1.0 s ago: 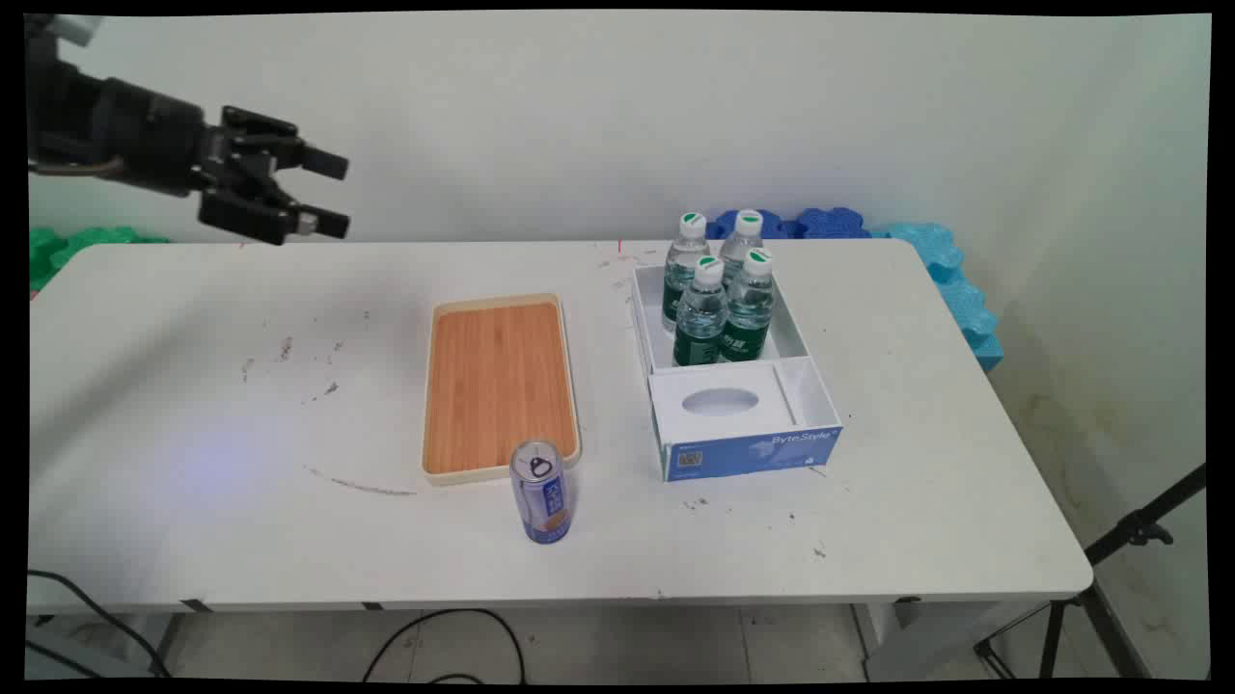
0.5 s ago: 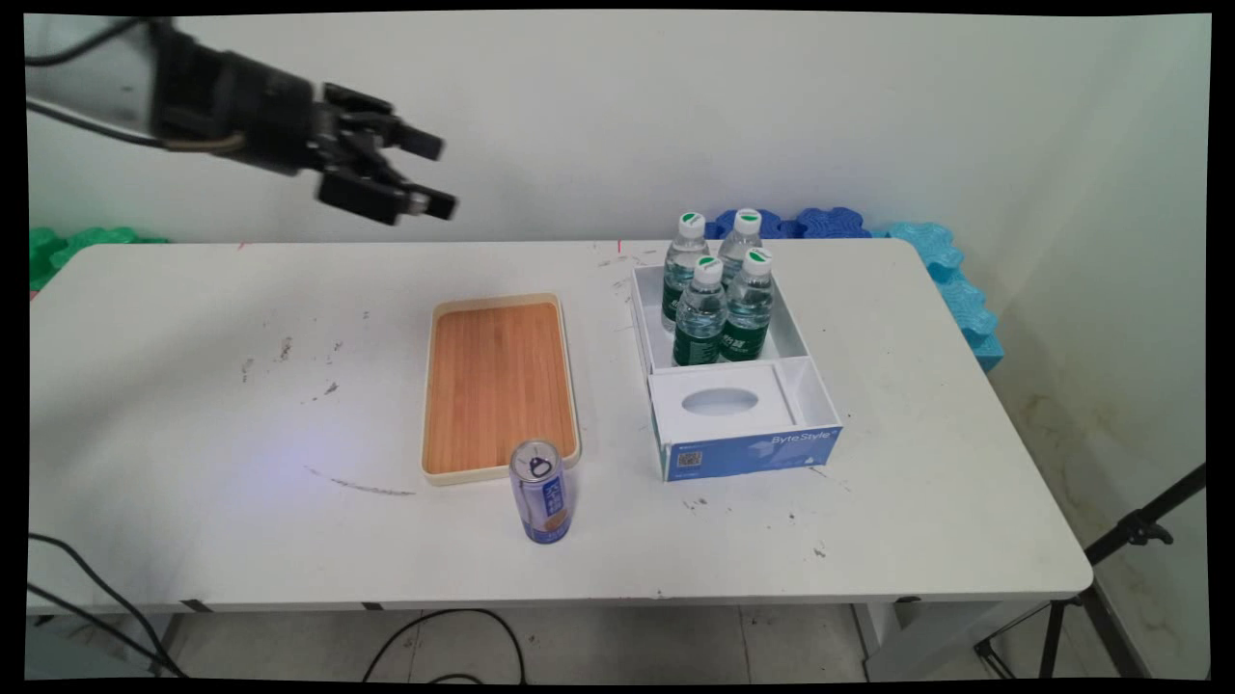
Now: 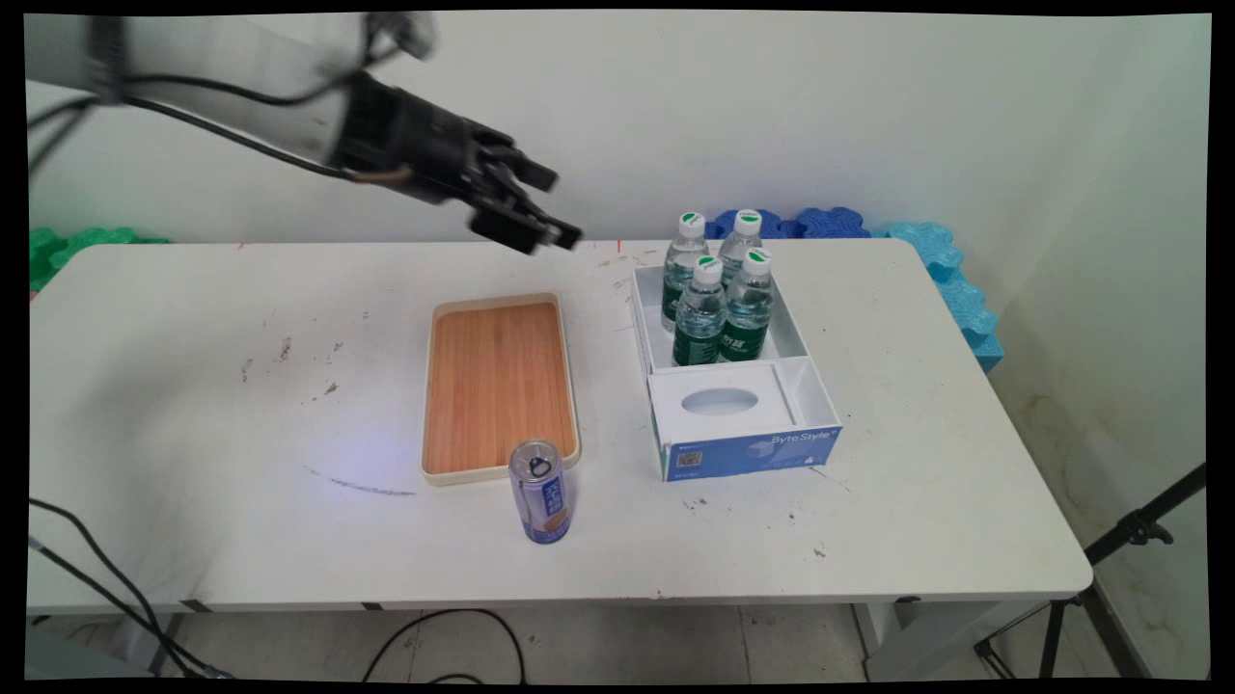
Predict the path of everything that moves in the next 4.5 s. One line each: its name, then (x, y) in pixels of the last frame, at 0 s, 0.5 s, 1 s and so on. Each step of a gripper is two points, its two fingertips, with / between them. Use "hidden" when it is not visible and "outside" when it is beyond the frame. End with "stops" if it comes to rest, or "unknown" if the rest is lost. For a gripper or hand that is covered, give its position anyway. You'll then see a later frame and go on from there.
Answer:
water bottle with green label: (700, 324) (700, 324) (700, 324) (700, 324) (703, 322) (706, 318) (692, 285) (629, 255) (536, 297) (503, 338)
black robot gripper: (579, 239)/(556, 181) (653, 273)/(625, 221) (685, 299)/(656, 251) (704, 315)/(676, 268) (716, 319)/(692, 280) (722, 312)/(704, 285) (711, 275)/(694, 248) (640, 248)/(631, 217) (543, 291)/(541, 259) (508, 332)/(508, 299)

